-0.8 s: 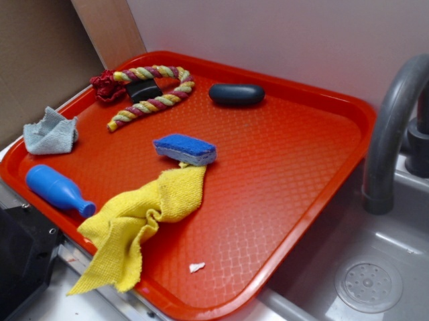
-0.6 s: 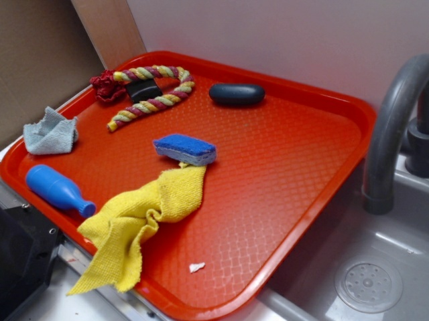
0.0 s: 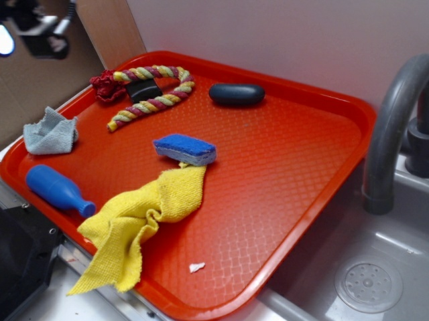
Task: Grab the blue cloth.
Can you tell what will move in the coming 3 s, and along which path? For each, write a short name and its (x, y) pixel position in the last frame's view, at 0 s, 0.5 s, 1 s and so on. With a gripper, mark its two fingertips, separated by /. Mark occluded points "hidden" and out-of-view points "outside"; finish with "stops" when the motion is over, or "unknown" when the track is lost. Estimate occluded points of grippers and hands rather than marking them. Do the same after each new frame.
light blue cloth: (51, 134) (52, 134) (57, 133) (64, 128) (65, 131) (75, 89) (90, 1)
blue plastic bottle: (57, 189) (57, 189) (57, 189) (60, 187) (61, 186) (64, 184) (62, 186)
robot's right gripper: (13, 50)/(58, 53) (30, 103)/(76, 88) (39, 141)/(81, 121) (51, 138)/(91, 122) (62, 137)/(84, 128) (87, 100)/(102, 97) outside

